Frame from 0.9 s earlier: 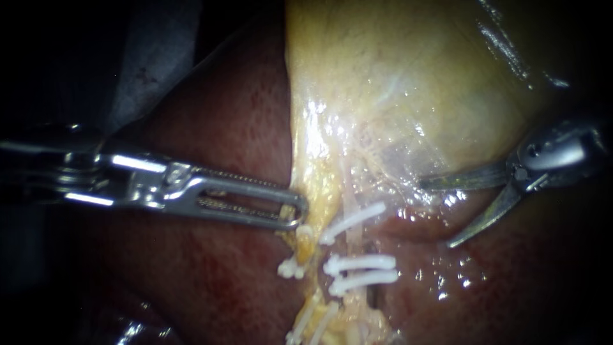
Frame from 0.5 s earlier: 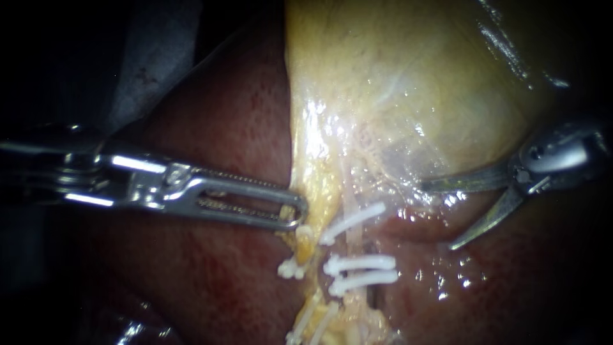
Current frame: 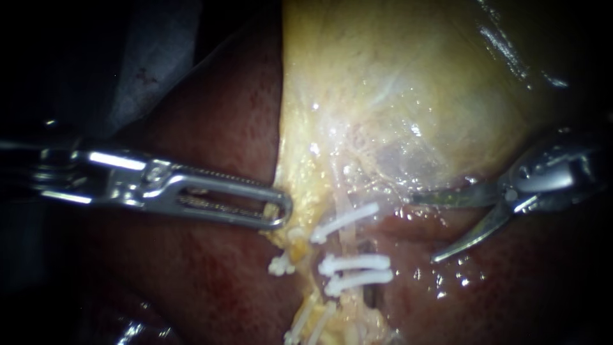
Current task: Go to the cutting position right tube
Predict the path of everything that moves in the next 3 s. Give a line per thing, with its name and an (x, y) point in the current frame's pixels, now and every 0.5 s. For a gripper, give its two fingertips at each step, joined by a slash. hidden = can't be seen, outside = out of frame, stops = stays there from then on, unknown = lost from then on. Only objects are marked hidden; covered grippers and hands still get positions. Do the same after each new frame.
pale pink tube with white clips: (349, 246) (339, 245) (334, 245) stops
left gripper: (291, 212)/(286, 203) (269, 206)/(265, 197) (261, 204)/(257, 196) stops
right gripper: (409, 199)/(432, 261) (387, 214)/(406, 270) (361, 226)/(372, 279) (337, 229)/(344, 277) (322, 238)/(322, 273) (317, 247)/(316, 269) (312, 256)/(310, 264)

